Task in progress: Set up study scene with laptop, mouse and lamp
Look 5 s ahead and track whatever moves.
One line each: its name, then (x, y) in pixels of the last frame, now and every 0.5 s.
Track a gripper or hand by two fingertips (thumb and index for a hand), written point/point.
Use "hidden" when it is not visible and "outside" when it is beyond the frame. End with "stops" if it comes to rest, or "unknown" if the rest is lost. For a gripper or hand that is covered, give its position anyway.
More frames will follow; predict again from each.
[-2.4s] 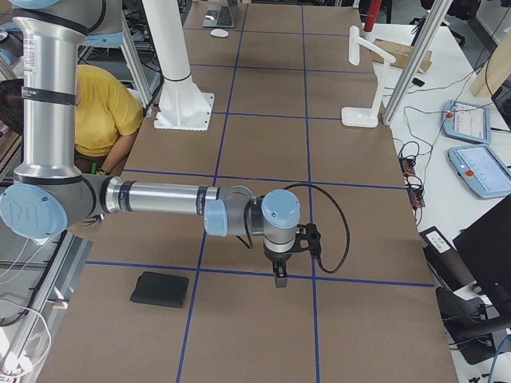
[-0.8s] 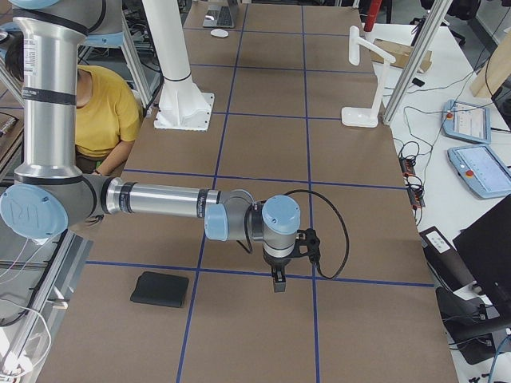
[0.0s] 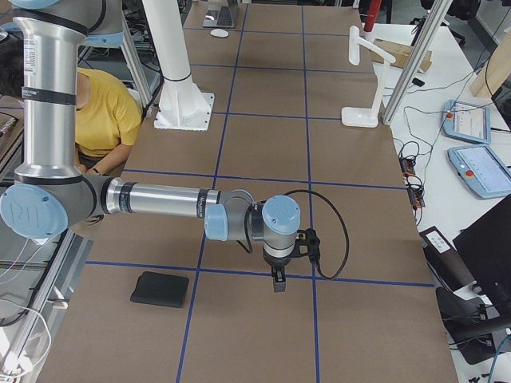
grey open laptop: (221, 13) (221, 13) (221, 13) (221, 13) (221, 13) (221, 13) (221, 13) (223, 12) (226, 12) (230, 11) (241, 8)

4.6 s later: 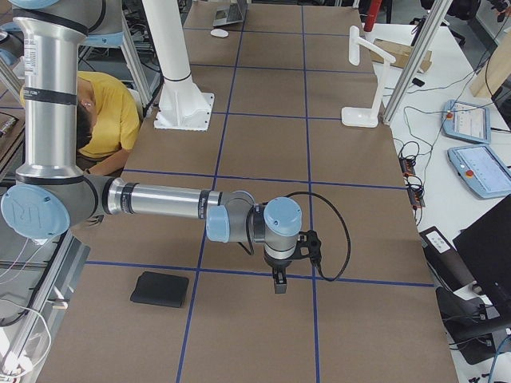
grey open laptop: (231, 11) (246, 7) (260, 4) (277, 5) (294, 13) (304, 28) (309, 47) (305, 66) (300, 76) (294, 83) (294, 88)
robot's left gripper: outside outside outside outside outside outside (320, 1)/(321, 1) (316, 20)/(316, 20) (305, 32)/(306, 32) (301, 43)/(302, 43) (307, 51)/(308, 50)

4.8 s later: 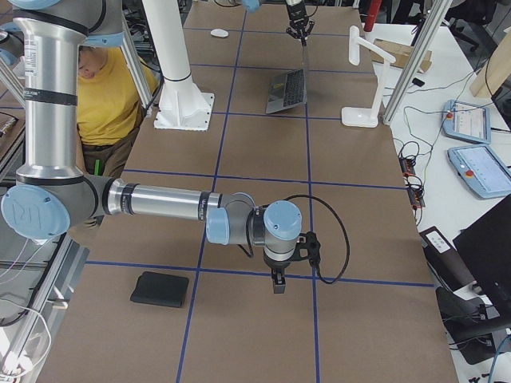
grey open laptop: (291, 86) (297, 91) (304, 95) (307, 97) stops
hand on the right: outside outside outside outside outside outside outside (121, 134)/(125, 140) (111, 146)/(114, 152) (97, 164)/(97, 171) (89, 174)/(88, 181)
robot's left gripper: (304, 47)/(304, 47) (311, 55)/(312, 55) (318, 62)/(319, 62) (322, 67)/(322, 67) (323, 67)/(324, 67) (322, 68)/(325, 67) (315, 66)/(331, 61) (309, 54)/(327, 49) (293, 38)/(308, 37) (282, 24)/(293, 26) (275, 8)/(281, 13)

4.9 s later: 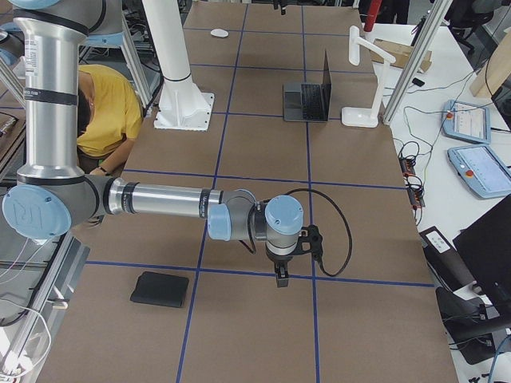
hand on the left: outside outside outside outside outside outside outside outside outside (82, 181)/(79, 188) (72, 201)/(66, 208)
hand on the right: (89, 174)/(88, 181) (88, 173)/(87, 181) (83, 172)/(81, 179) (76, 169)/(72, 176) outside outside outside (84, 177)/(81, 184) stops
robot's left gripper: (276, 11)/(282, 16) outside/(276, 1) outside outside stops
robot's right gripper: (277, 251)/(281, 280) (279, 242)/(283, 271) (276, 243)/(280, 272) (273, 240)/(277, 268) (267, 252)/(268, 281) (252, 286)/(248, 318) (227, 300)/(216, 332) (225, 304)/(200, 328) (210, 303)/(179, 313) (181, 304)/(156, 304) (175, 303)/(157, 302)

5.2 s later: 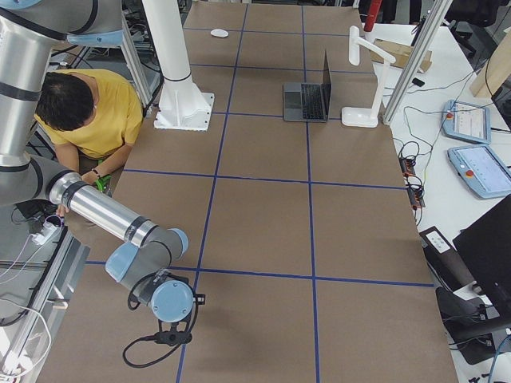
black mouse pad: (161, 289) (161, 289) (161, 289) (161, 289) (161, 289) (159, 289) (157, 288) (163, 285) (187, 272) (218, 255) (245, 235)
hand on the left: (67, 210)/(61, 216) (77, 191)/(73, 198) (85, 179)/(82, 186) (85, 180)/(84, 188) (86, 182)/(85, 190) (84, 182)/(83, 191) (80, 183)/(79, 191) (84, 183)/(82, 190) outside outside outside
robot's right gripper: (189, 298)/(171, 298) (220, 283)/(194, 285) (197, 291)/(172, 291) (186, 300)/(164, 297) (185, 300)/(164, 298) (181, 302)/(161, 300) (177, 302)/(164, 301) (178, 295)/(178, 295) (190, 285)/(190, 285) (227, 264)/(226, 264) (263, 236)/(263, 236)

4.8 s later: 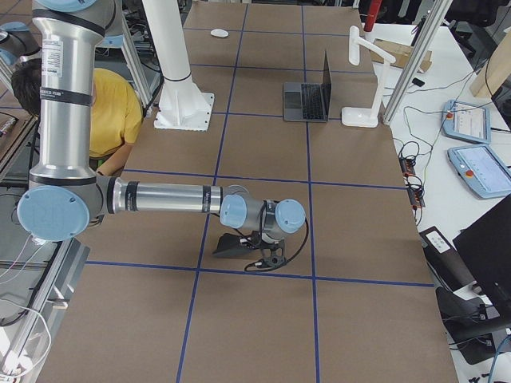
black mouse pad: (236, 246) (258, 222) (280, 197) (302, 173) (300, 157) (301, 155) (303, 155) (303, 153) (302, 149) (301, 144) (300, 141)
hand on the left: outside outside outside (80, 191)/(72, 208) (69, 192)/(56, 208) (68, 191)/(57, 206) (71, 189)/(64, 203) (74, 189)/(68, 201) (75, 189)/(70, 200) stops
hand on the right: outside outside outside (81, 190)/(73, 207) (72, 189)/(61, 205) (71, 188)/(61, 204) (73, 187)/(66, 203) (75, 187)/(69, 202) (77, 187)/(71, 201) stops
robot's right gripper: (250, 247)/(250, 247) (277, 220)/(277, 220) (297, 185)/(297, 185) (303, 155)/(303, 155) (302, 138)/(302, 138) (304, 135)/(304, 135) (313, 144)/(313, 144) (321, 145)/(320, 145) (315, 138)/(315, 138) (311, 131)/(311, 131) (311, 133)/(310, 133)

